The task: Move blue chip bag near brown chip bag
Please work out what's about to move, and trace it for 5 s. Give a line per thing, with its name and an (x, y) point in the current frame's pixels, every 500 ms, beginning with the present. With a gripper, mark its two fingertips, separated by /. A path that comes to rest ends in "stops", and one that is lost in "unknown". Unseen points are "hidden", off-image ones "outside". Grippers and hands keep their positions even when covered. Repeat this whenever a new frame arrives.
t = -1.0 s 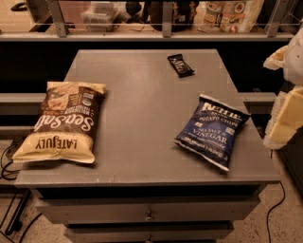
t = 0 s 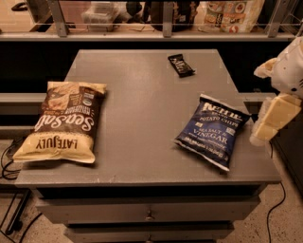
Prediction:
blue chip bag: (212, 132) (212, 132) (211, 132) (205, 129) (201, 128) (195, 124) (176, 115) (148, 93) (143, 90) (116, 92) (98, 93)
robot gripper: (256, 141)/(256, 73) (240, 147)/(243, 92) (226, 157)/(227, 108) (217, 153)/(217, 112) (213, 142)/(212, 125) (207, 134)/(206, 126) (189, 124)/(188, 117) (165, 102)/(163, 95) (160, 99)/(158, 92) (132, 102)/(130, 94) (114, 103)/(112, 96)

